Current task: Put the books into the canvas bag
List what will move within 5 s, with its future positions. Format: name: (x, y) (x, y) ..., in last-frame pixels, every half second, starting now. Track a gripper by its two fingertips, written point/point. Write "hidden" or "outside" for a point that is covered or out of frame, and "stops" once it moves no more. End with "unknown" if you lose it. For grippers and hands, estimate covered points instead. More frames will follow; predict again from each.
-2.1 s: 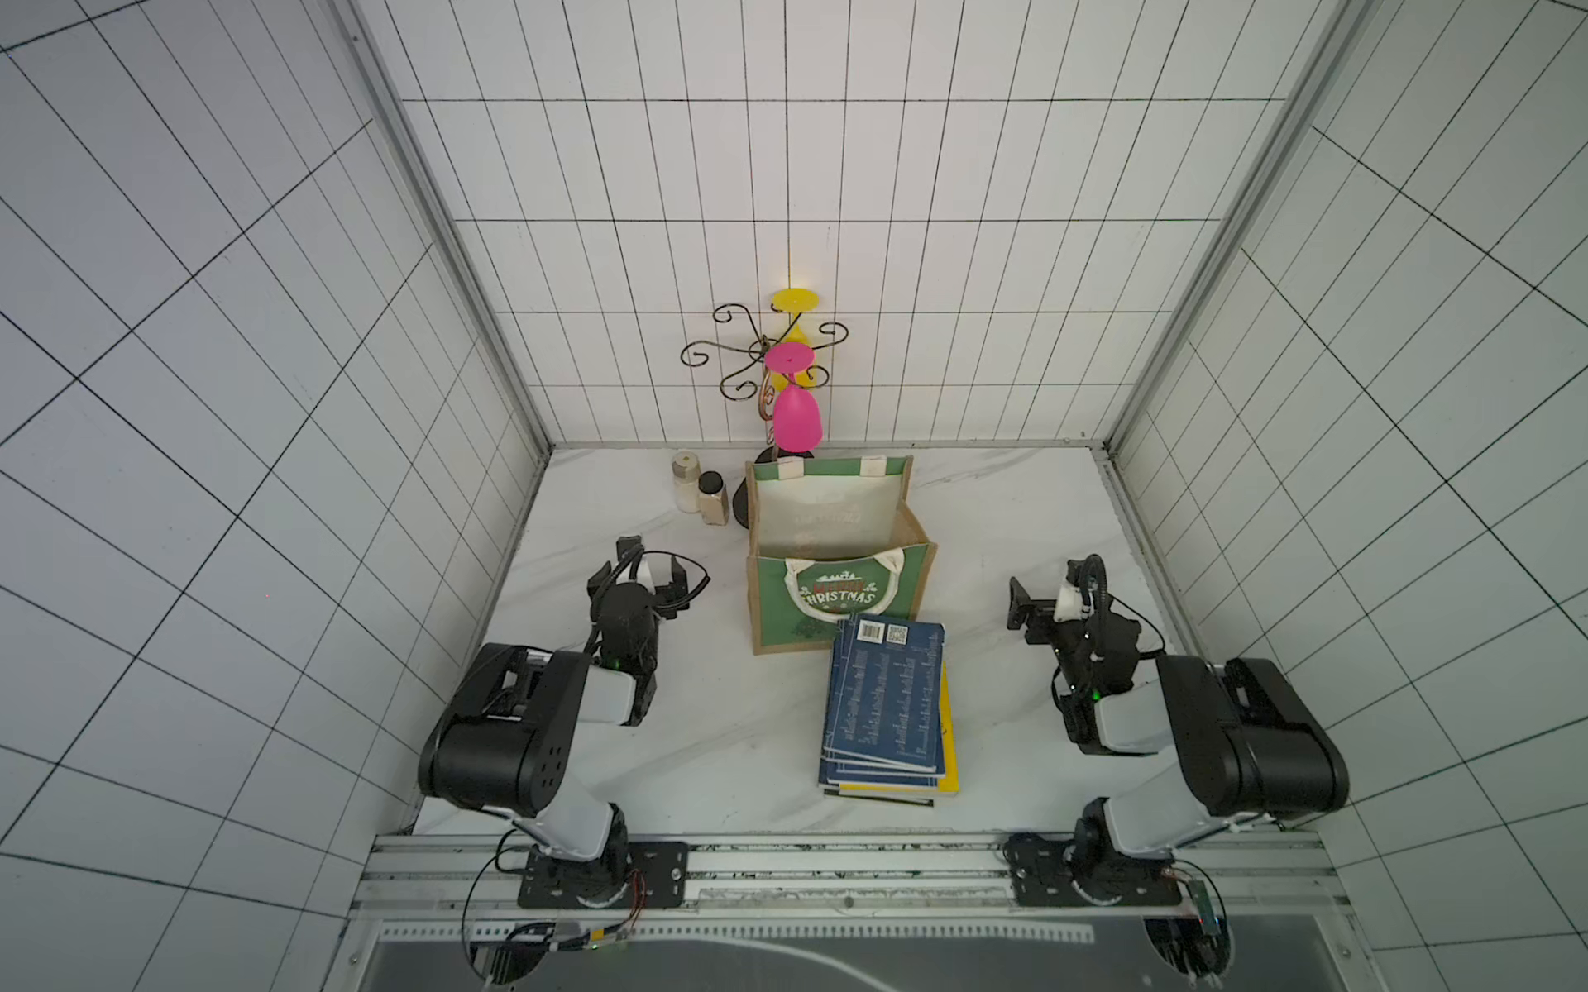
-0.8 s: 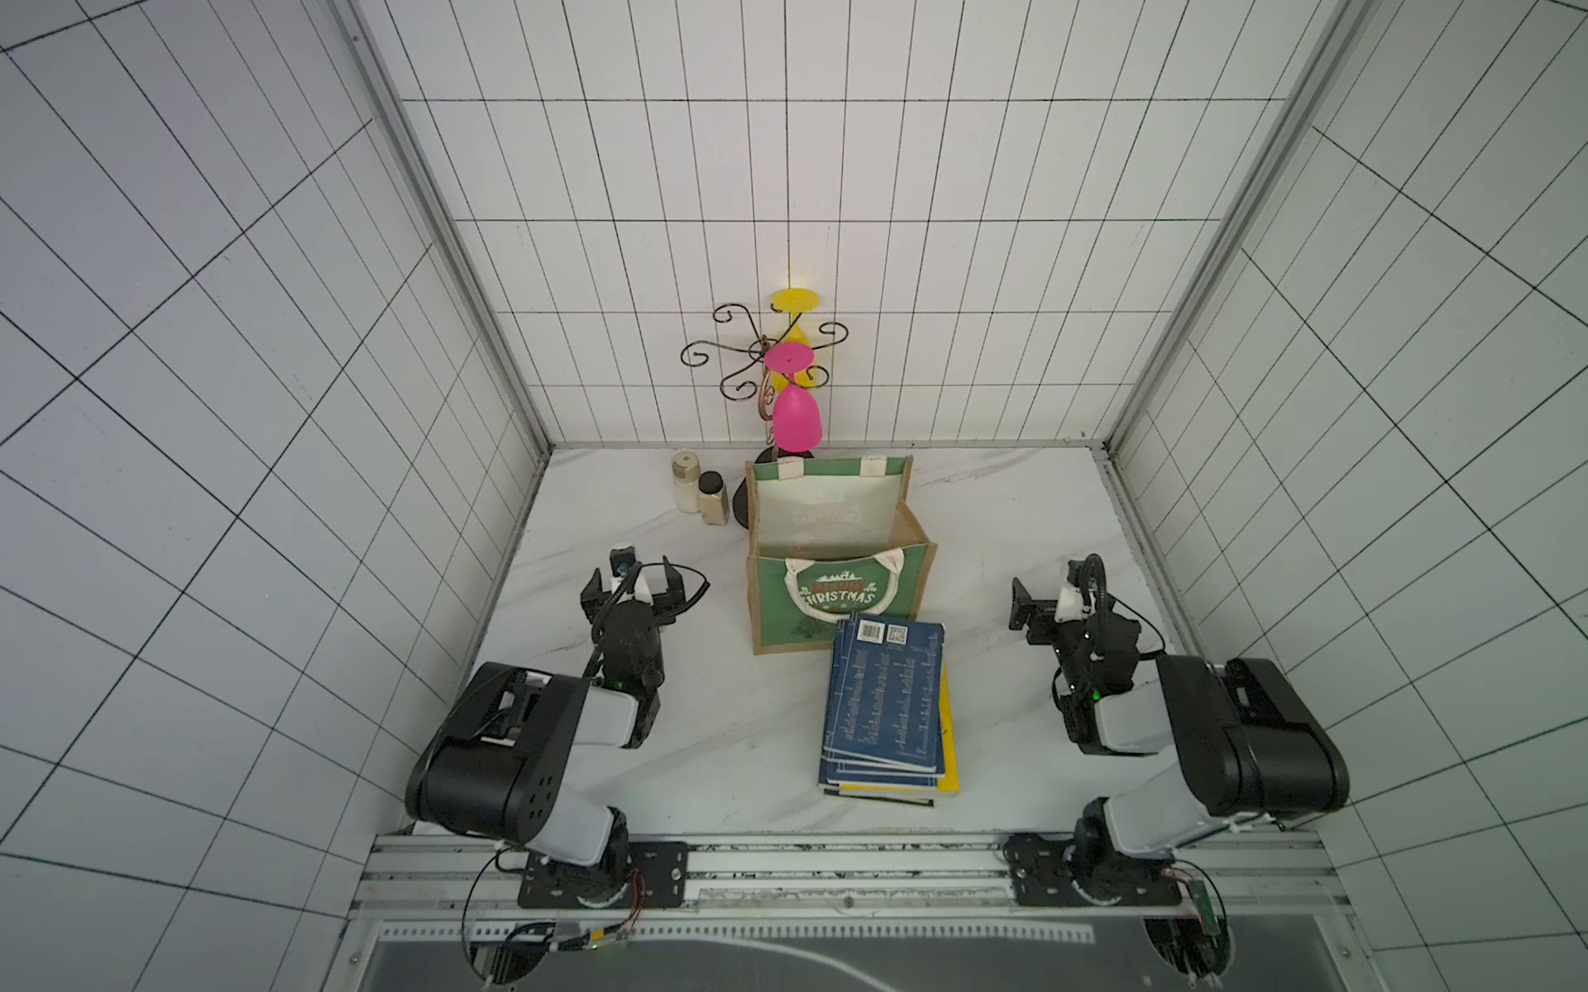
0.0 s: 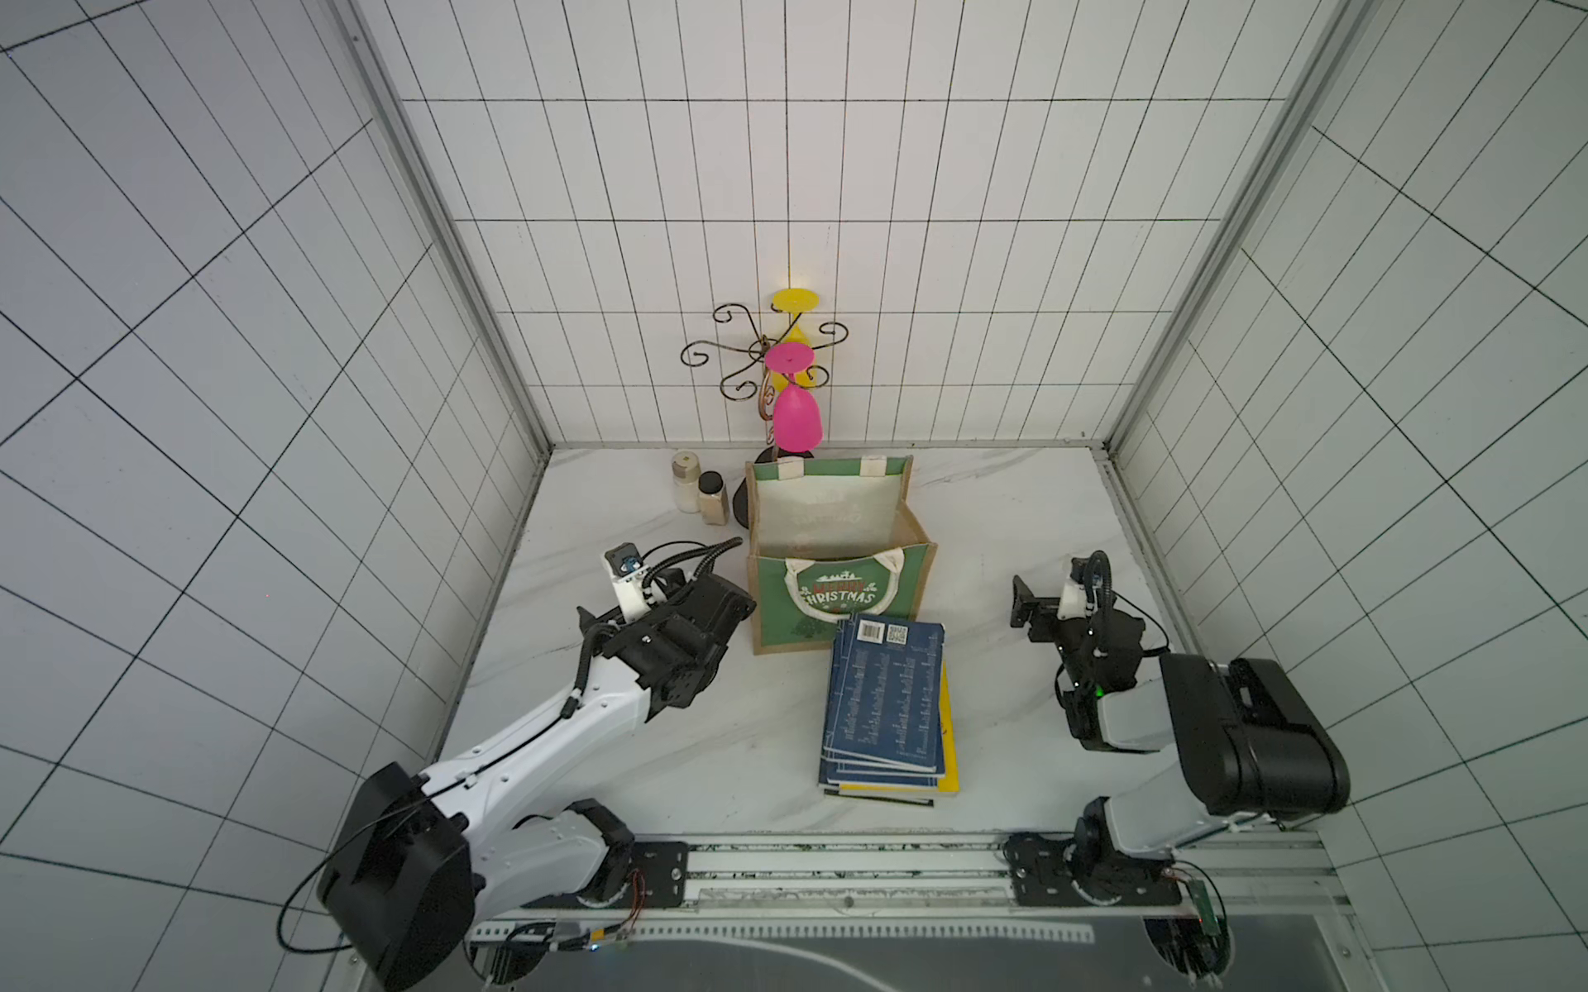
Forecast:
robot's left gripper: (583, 611)/(645, 576) (676, 651)/(748, 650) (763, 672)/(826, 705) (815, 668)/(866, 706) (823, 664)/(869, 696) (828, 677)/(872, 706) (832, 677)/(873, 704) (832, 674)/(873, 703) (840, 677)/(880, 708) (861, 680)/(901, 713) (867, 679)/(907, 713)
robot's right gripper: (1018, 577)/(1078, 578) (1025, 559)/(1088, 567) (1012, 573)/(1072, 593) (961, 620)/(1015, 627) (946, 652)/(992, 650) (937, 679)/(967, 662) (918, 682)/(948, 663) (921, 656)/(964, 650) stops

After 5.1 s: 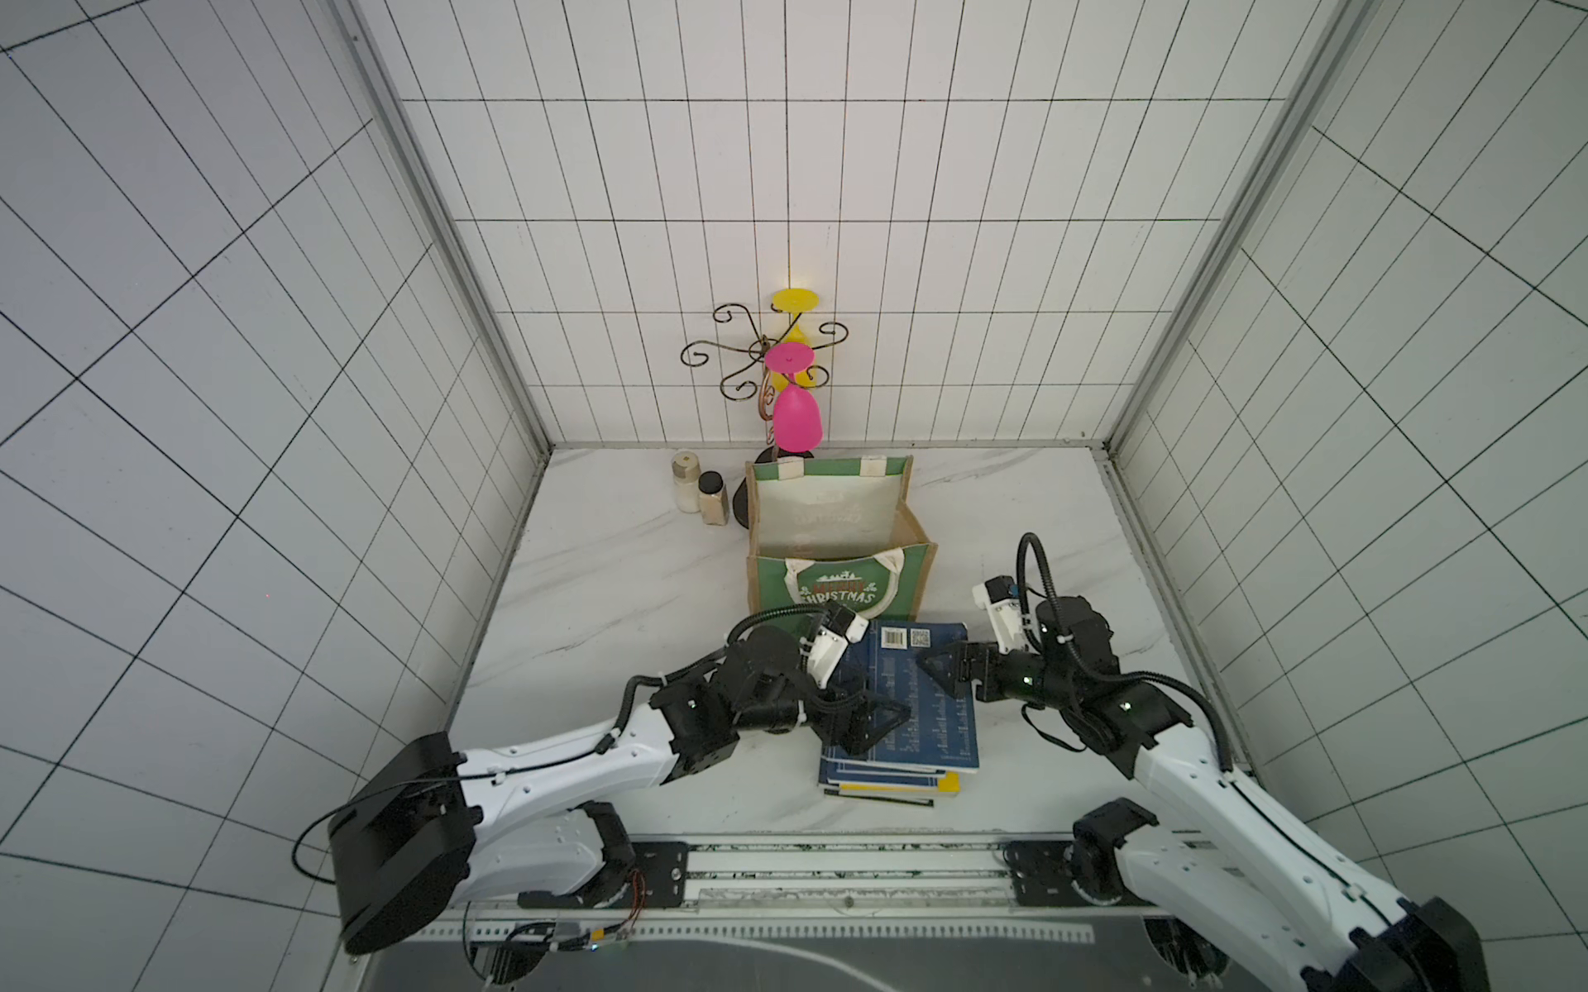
blue book with white QR codes: (918, 694) (921, 695) (925, 703) (918, 717) (909, 698) (880, 572) (841, 454) hidden hidden hidden hidden
robot's left gripper: (867, 679)/(907, 712) (871, 676)/(911, 710) (839, 619)/(879, 659) (828, 611)/(866, 667) (858, 666)/(867, 686) (842, 594)/(844, 598) (800, 451)/(804, 453) (813, 469)/(818, 471) (806, 498)/(811, 499) (804, 515)/(808, 515) (798, 536)/(802, 537)
robot's right gripper: (918, 657)/(956, 655) (928, 652)/(940, 649) (927, 664)/(929, 662) (919, 668)/(918, 662) (912, 662)/(910, 656) (914, 625)/(908, 575) (911, 566)/(936, 540) (913, 562)/(947, 544) (915, 562)/(949, 545) (920, 575)/(960, 558) (921, 579)/(963, 562)

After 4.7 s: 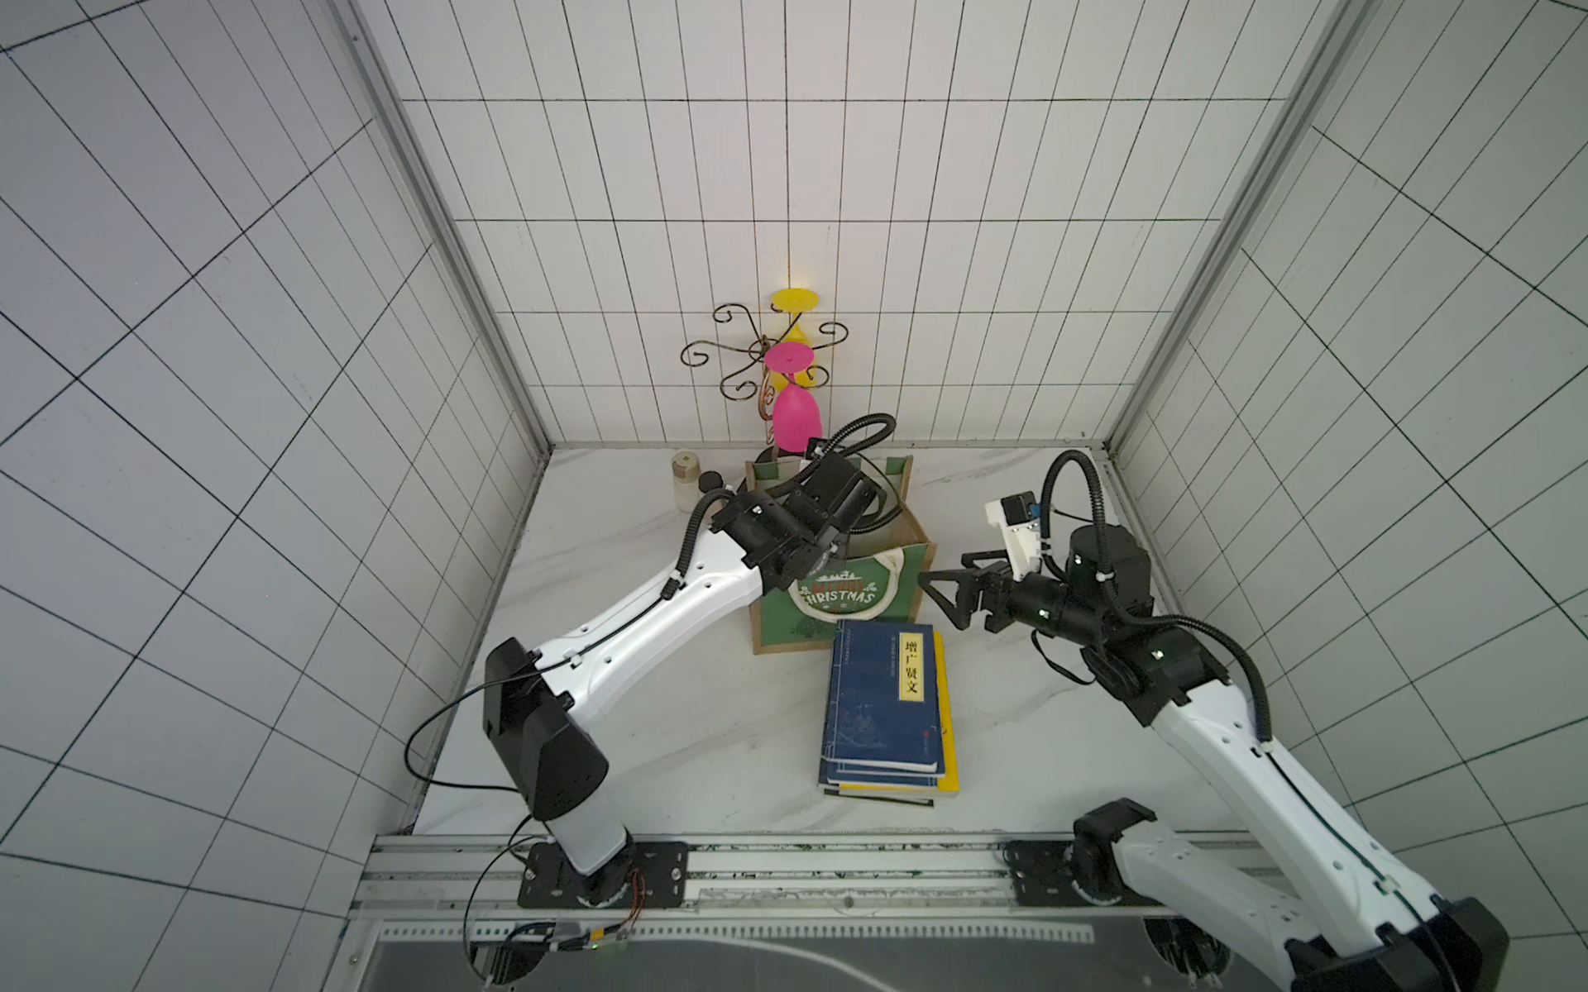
robot's left gripper: (805, 528)/(810, 529) (792, 537)/(796, 538) (787, 539)/(795, 540) (785, 537)/(802, 538) (779, 530)/(812, 534) (778, 516)/(813, 521) (763, 507)/(802, 513) (764, 495)/(813, 501) (772, 473)/(833, 485) (793, 557)/(851, 589) (808, 672)/(862, 698)
robot's right gripper: (921, 576)/(963, 559) (919, 581)/(960, 565) (916, 582)/(958, 566) (916, 582)/(958, 566) (916, 582)/(957, 566) (916, 582)/(957, 567) (914, 582)/(955, 567) (914, 582)/(955, 567) (913, 581)/(954, 567) (914, 597)/(956, 584) (903, 664)/(941, 647)

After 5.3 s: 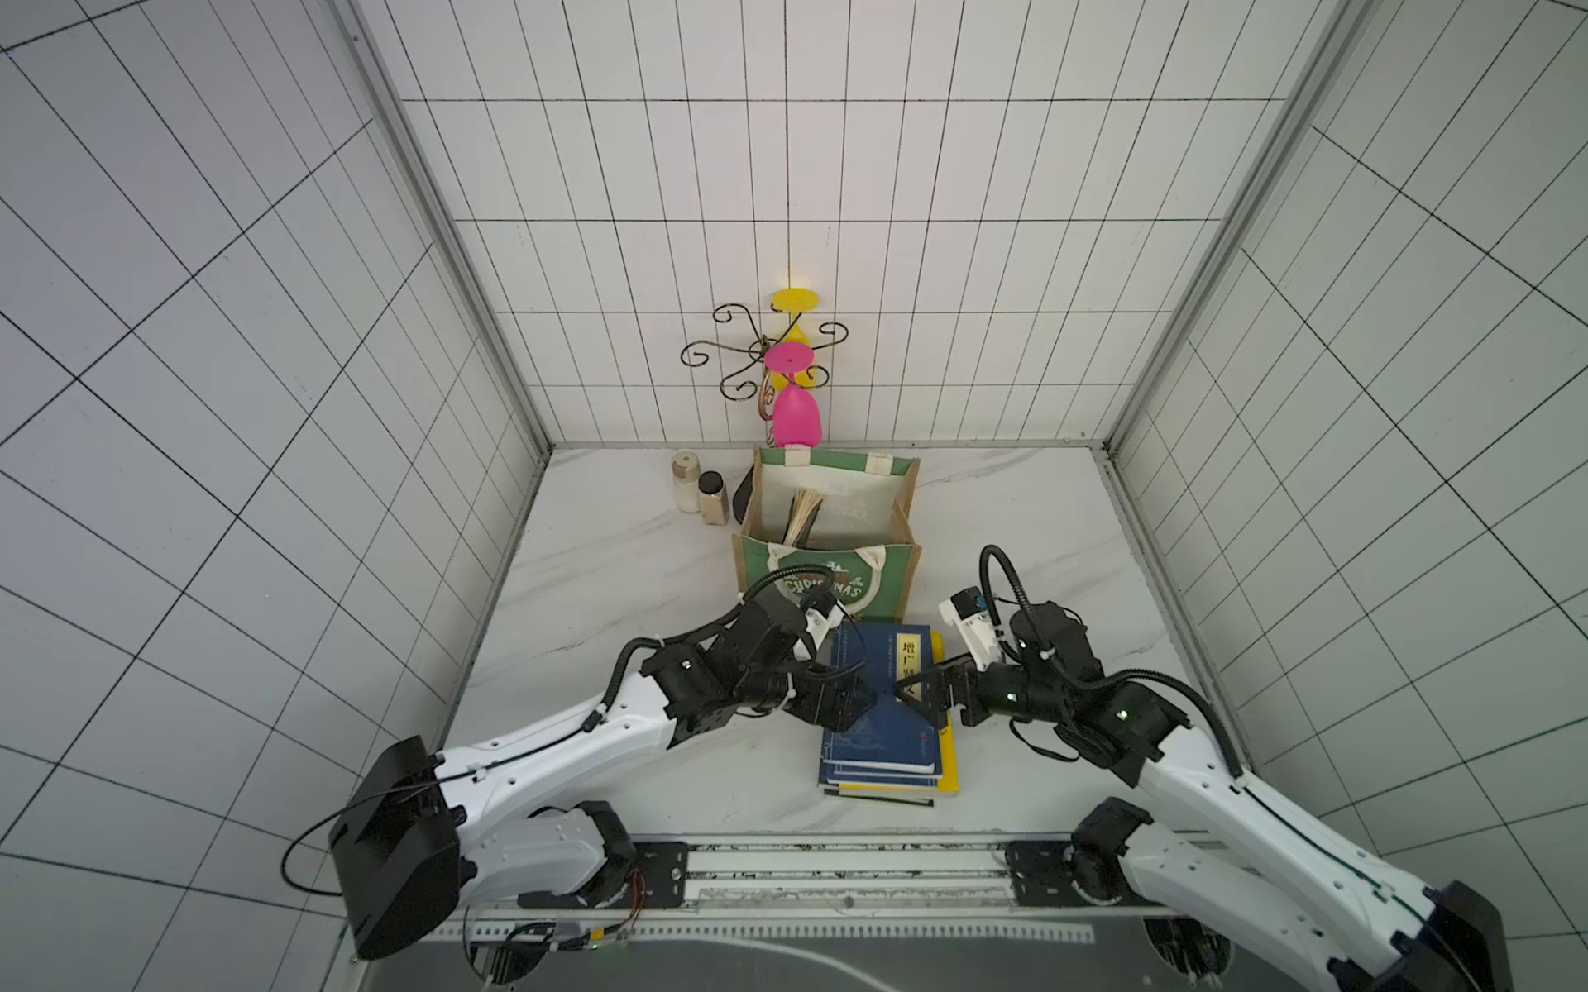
blue book with yellow title label: (881, 697) (867, 700) (828, 703) (805, 701) (811, 707) (830, 722) (828, 718) (797, 696) (751, 704) (727, 710) (724, 712)
blue book with yellow title label: (881, 707) (872, 708) (842, 714) (827, 715) (841, 722) (859, 732) (857, 729) (823, 707) (767, 709) (743, 712) (742, 714)
robot's left gripper: (823, 677)/(874, 699) (821, 696)/(871, 713) (799, 700)/(827, 700) (787, 710)/(821, 706) (803, 706)/(830, 699) (815, 733)/(845, 732) (821, 718)/(832, 716) (783, 691)/(789, 688) (734, 699)/(743, 692) (681, 734)/(722, 707) (673, 721)/(719, 690)
robot's right gripper: (894, 689)/(933, 672) (879, 703)/(919, 684) (847, 717)/(884, 691) (831, 715)/(867, 687) (840, 716)/(876, 691) (856, 711)/(887, 691) (847, 710)/(876, 689) (845, 711)/(873, 689) (870, 702)/(903, 683) (896, 698)/(935, 683) (913, 691)/(958, 684)

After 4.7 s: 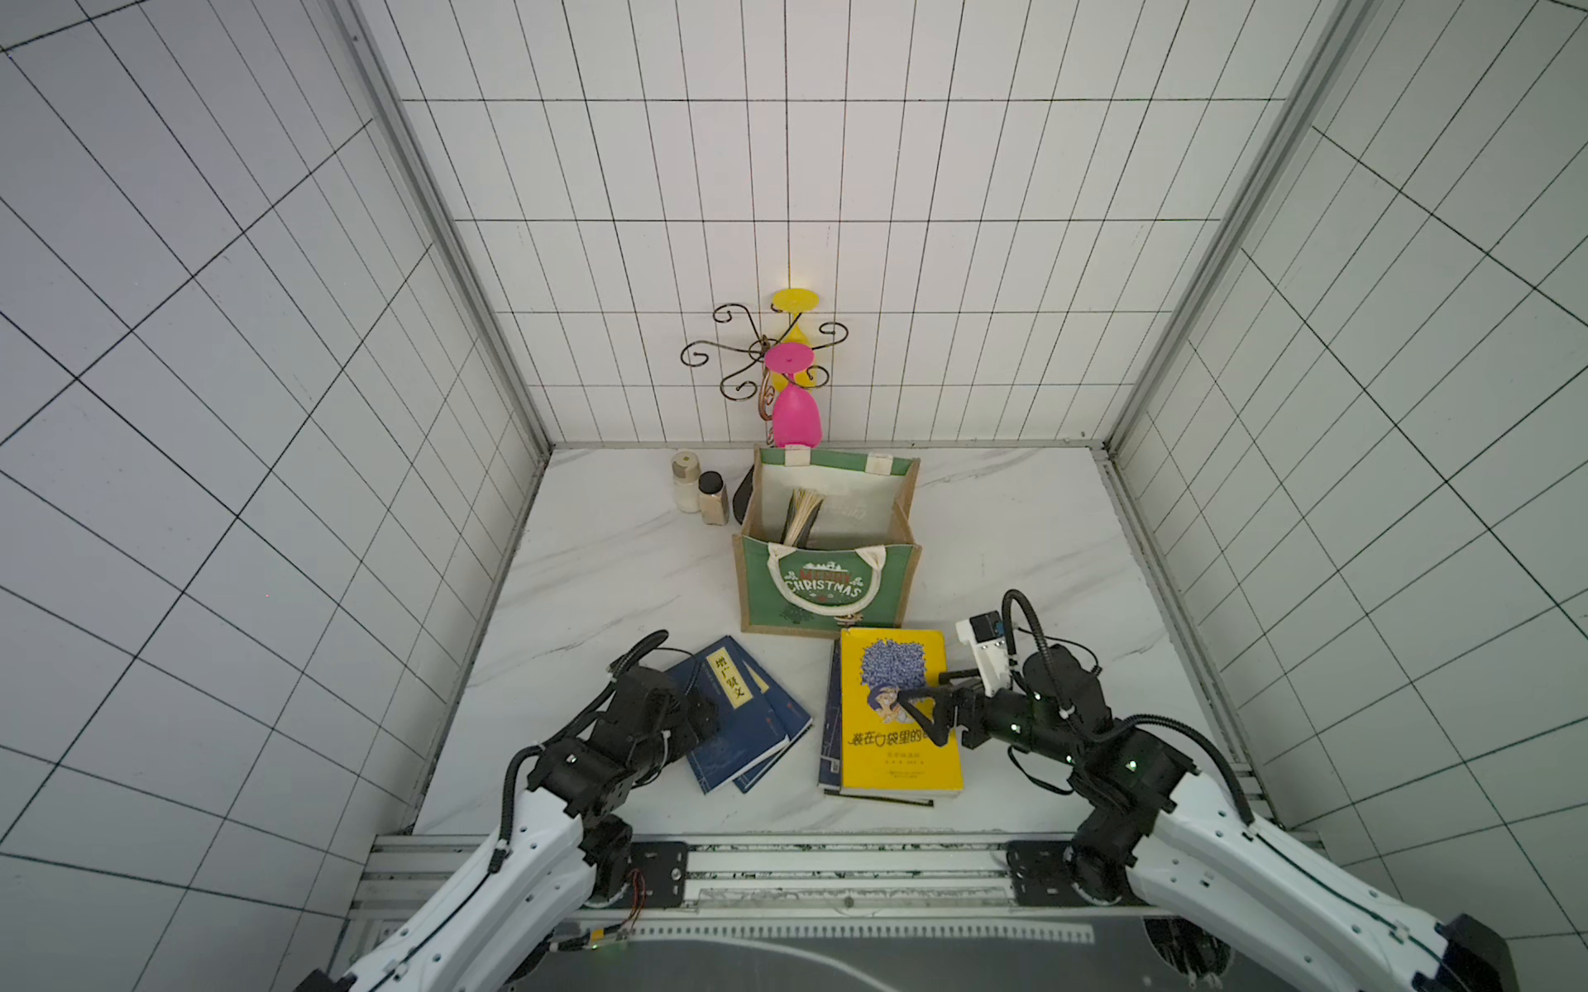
yellow book with blue illustration: (898, 709) (898, 709) (895, 709) (893, 709) (889, 711) (876, 712) (866, 710) (857, 708) (831, 702) (839, 718) (843, 745)
robot's left gripper: (664, 742)/(714, 708) (704, 718)/(749, 700) (794, 713)/(841, 720) (813, 700)/(861, 709) (808, 690)/(855, 696) (817, 688)/(856, 692) (826, 683)/(856, 685) (841, 681)/(847, 682) (806, 675)/(809, 678) (818, 694)/(819, 698) (814, 646)/(833, 677)
robot's right gripper: (900, 694)/(941, 681) (920, 696)/(967, 693) (911, 708)/(952, 699) (904, 719)/(947, 704) (901, 719)/(944, 700) (877, 720)/(918, 697) (877, 719)/(918, 694) (874, 720)/(913, 692) (889, 706)/(909, 665) (870, 686)/(872, 673) (861, 712)/(860, 705)

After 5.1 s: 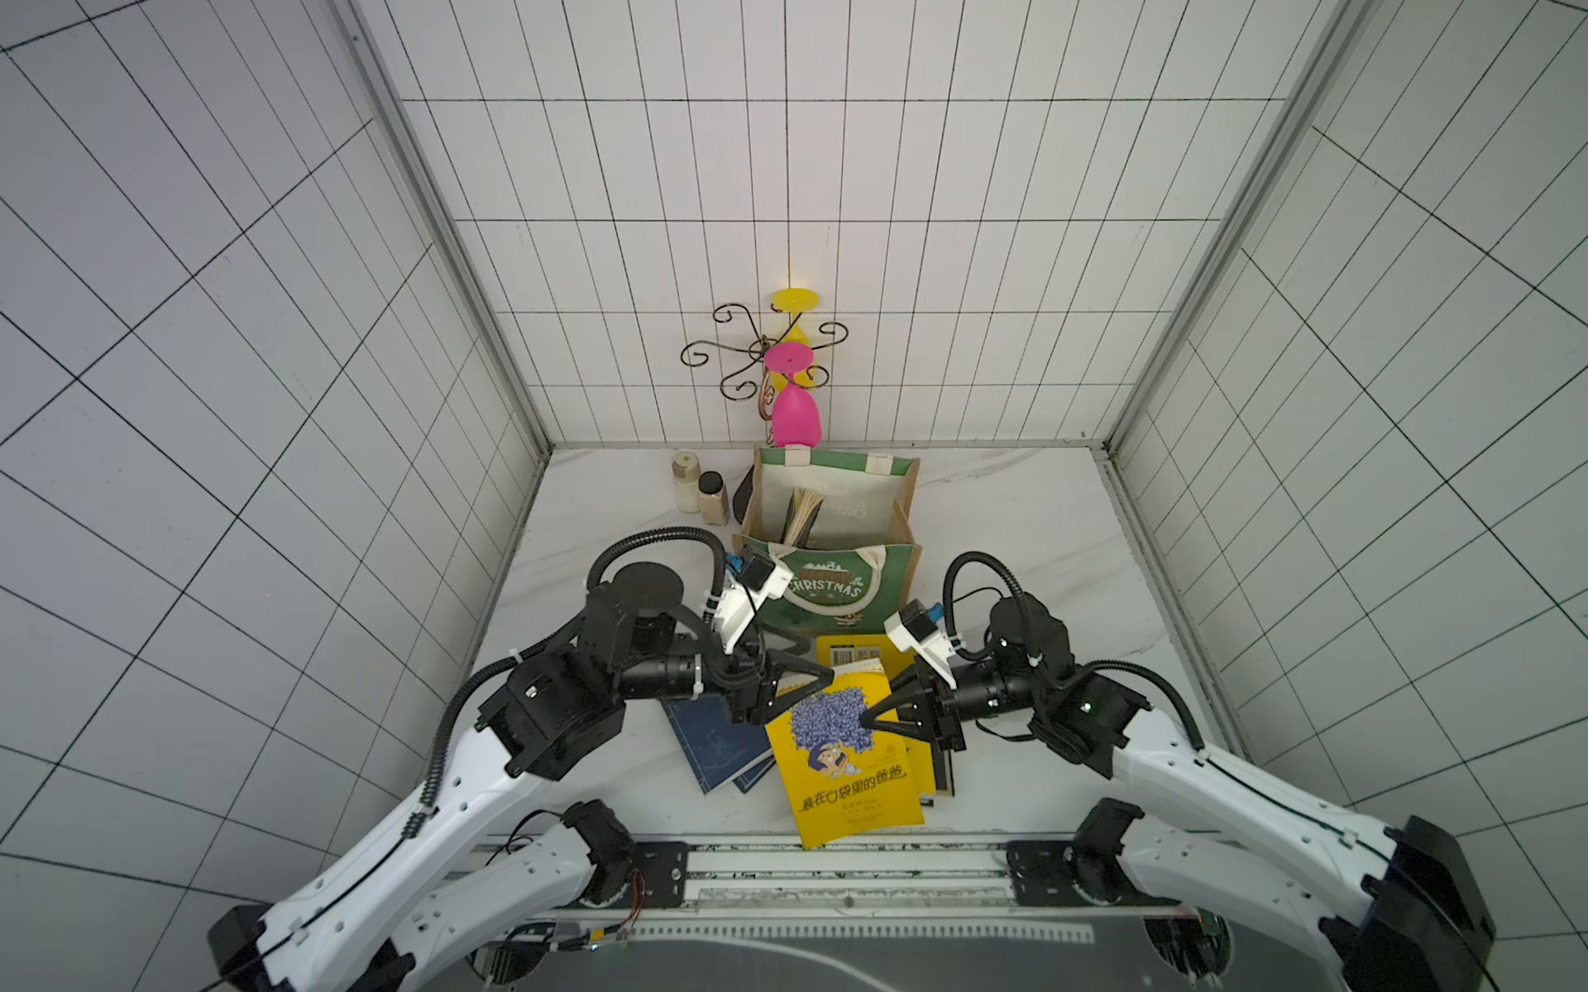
yellow book with blue illustration: (844, 751) (849, 766) (853, 646) (832, 458) (835, 459) (830, 481) (824, 496) hidden hidden hidden hidden
robot's left gripper: (811, 645)/(832, 676) (815, 725)/(825, 744) (821, 644)/(826, 651) (801, 432)/(809, 434) (806, 445)/(814, 447) (803, 470)/(811, 471) (808, 486)/(816, 488) (804, 498)/(811, 500) (807, 511)/(814, 513) (795, 510)/(805, 512) (775, 499)/(795, 502)
robot's right gripper: (860, 719)/(859, 712) (861, 729)/(859, 721) (876, 698)/(875, 654) (909, 657)/(928, 608) (911, 653)/(934, 607) (910, 650)/(935, 606) (906, 645)/(933, 605) stops

